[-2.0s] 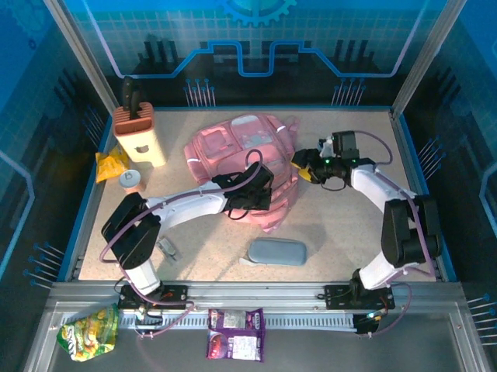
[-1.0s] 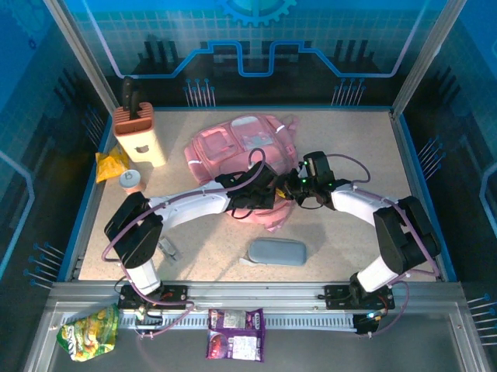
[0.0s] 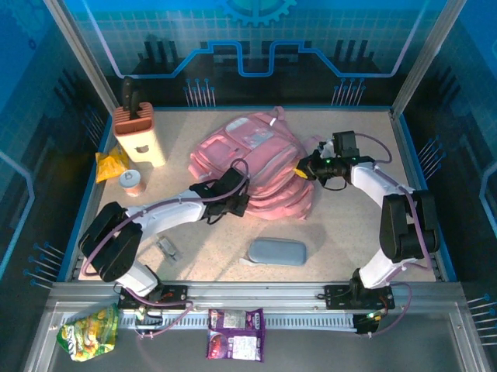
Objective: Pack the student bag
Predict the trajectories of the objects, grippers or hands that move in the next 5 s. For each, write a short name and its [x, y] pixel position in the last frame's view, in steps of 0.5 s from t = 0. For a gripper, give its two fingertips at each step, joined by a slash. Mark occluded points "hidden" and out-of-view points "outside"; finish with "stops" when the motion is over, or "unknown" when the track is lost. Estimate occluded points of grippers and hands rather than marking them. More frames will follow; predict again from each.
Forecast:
blue-grey pencil case: [277, 252] [277, 252] [277, 252] [277, 252] [273, 252] [258, 251] [256, 250] [253, 255] [250, 260] [251, 257] [252, 255]
robot's left gripper: [239, 201]/[239, 201] [220, 181]/[220, 181] [217, 186]/[237, 186] [237, 203]/[263, 200] [245, 199]/[269, 190] [237, 196]/[262, 184] [239, 196]/[264, 185] [223, 201]/[248, 190] [201, 210]/[226, 199] [198, 212]/[223, 201] [195, 213]/[221, 201]
robot's right gripper: [295, 169]/[295, 170] [296, 169]/[297, 169] [287, 170]/[299, 178] [287, 221]/[311, 226] [289, 255]/[311, 258] [266, 254]/[288, 253] [261, 250]/[281, 236] [252, 268]/[267, 248] [249, 279]/[263, 254] [253, 272]/[267, 247] [255, 270]/[268, 244]

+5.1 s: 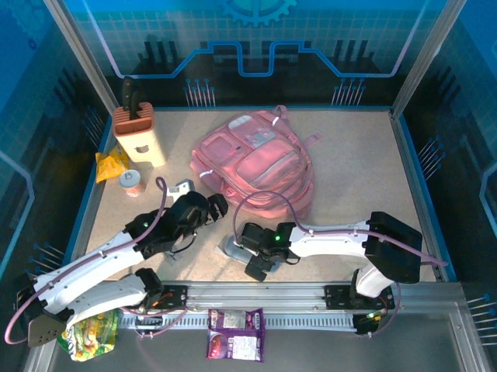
pink backpack: [256, 164] [256, 164] [256, 164] [256, 164] [256, 164] [255, 163] [254, 162] [256, 170] [259, 177] stops
blue-grey pencil case: [252, 255] [252, 253] [254, 246] [277, 230] [305, 221] [313, 220] [309, 221] [290, 201] [273, 186] hidden hidden
robot's left gripper: [195, 213]/[220, 201] [193, 213]/[218, 201] [191, 211]/[217, 200] [196, 183]/[225, 183] [245, 172]/[263, 186] [267, 168]/[279, 185] [268, 168]/[269, 169] [258, 151]/[260, 152] [257, 154]/[258, 154] [257, 157]/[259, 157] [260, 162]/[261, 163]
robot's right gripper: [255, 269]/[269, 244] [255, 271]/[267, 248] [255, 264]/[266, 245] [272, 240]/[289, 228] [300, 232]/[320, 229] [305, 230]/[325, 230] [303, 231]/[322, 230] [285, 214]/[303, 211] [260, 192]/[281, 184] [278, 214]/[290, 211] [260, 196]/[272, 192]

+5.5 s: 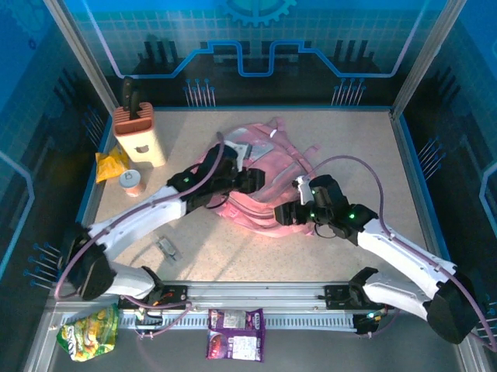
pink backpack: [259, 177] [259, 177] [259, 177] [261, 177] [265, 173] [266, 170] [275, 179] [279, 181] [280, 181] [276, 176] [274, 171]
robot's left gripper: [250, 174]/[263, 176] [209, 197]/[223, 190] [210, 194]/[218, 187] [217, 192]/[220, 188] [227, 183]/[227, 183] [240, 189]/[240, 189] [245, 193]/[245, 193] [247, 193]/[247, 193] [248, 192]/[248, 192] [248, 192]/[248, 191] [260, 195]/[260, 195]
robot's right gripper: [276, 211]/[292, 205] [261, 235]/[278, 228] [257, 230]/[274, 225] [257, 227]/[275, 222] [265, 204]/[285, 202] [276, 186]/[300, 186] [276, 211]/[298, 205] [286, 217]/[311, 213] [281, 230]/[299, 225] [269, 211]/[281, 208] [268, 198]/[282, 193]

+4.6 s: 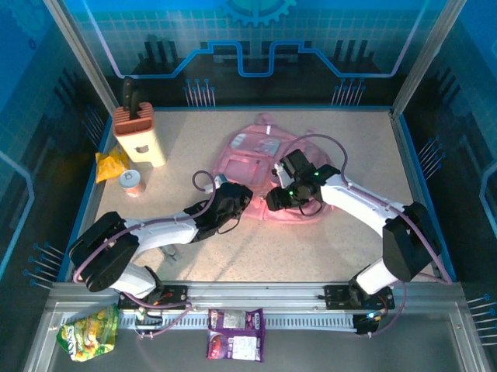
robot's left gripper: [250, 192]/[250, 191] [260, 195]/[260, 195] [260, 195]/[260, 195] [260, 194]/[260, 194] [259, 195]/[259, 195] [257, 194]/[257, 194] [252, 195]/[252, 195] stops
robot's right gripper: [270, 204]/[282, 202] [267, 203]/[280, 198] [267, 208]/[275, 206] [270, 206]/[277, 204] [270, 205]/[277, 203] [271, 205]/[274, 204] [284, 210]/[292, 209] [277, 207]/[289, 205] [277, 205]/[285, 203] [284, 206]/[288, 205] [280, 208]/[286, 206]

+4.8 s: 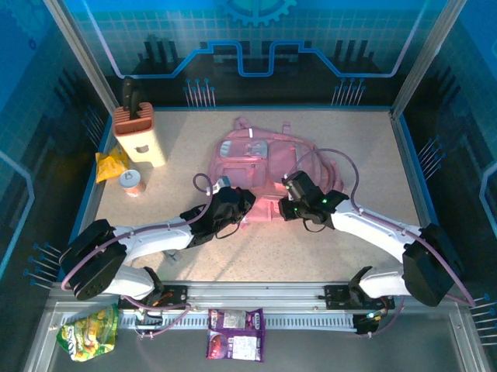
robot's left gripper: [252, 195]/[253, 195] [252, 195]/[252, 195] [241, 187]/[242, 187] [238, 187]/[238, 186] [234, 183]/[234, 183] [228, 169]/[235, 163] [245, 202]/[251, 196] [255, 207]/[259, 202] [254, 204]/[258, 198] [264, 199]/[264, 199] [242, 191]/[242, 191]
robot's right gripper: [283, 206]/[288, 206] [284, 205]/[286, 205] [300, 205]/[300, 205] [294, 207]/[299, 206] [304, 202]/[304, 202] [278, 213]/[278, 213] [271, 217]/[272, 217] [273, 216]/[274, 216] [272, 216]/[273, 216] [273, 216]/[274, 216] [287, 210]/[287, 210]

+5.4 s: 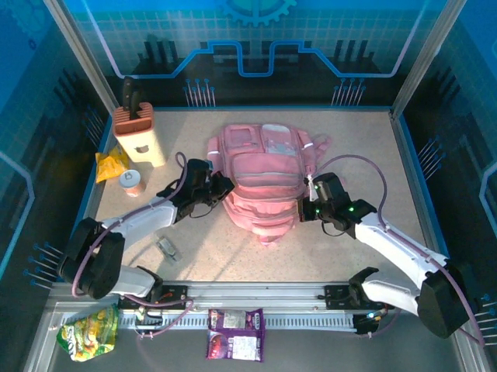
pink backpack: [263, 179] [278, 184] [280, 185] [280, 185] [280, 185] [279, 185] [276, 183] [273, 182] stops
robot's left gripper: [233, 185]/[233, 185] [225, 172]/[231, 168] [232, 206]/[241, 198] [242, 214]/[249, 204] [247, 207]/[250, 204] [235, 195]/[236, 195] [225, 179]/[225, 179] [226, 197]/[234, 188] [235, 203]/[236, 202] [230, 198]/[230, 198] [225, 204]/[231, 200]
robot's right gripper: [301, 205]/[301, 205] [271, 226]/[271, 226] [268, 227]/[269, 227] [268, 227]/[268, 227] [267, 227]/[268, 227] [273, 221]/[273, 221] [283, 214]/[284, 213] [279, 220]/[279, 220] [279, 220]/[280, 220] [294, 213]/[294, 212] [286, 213]/[298, 212]

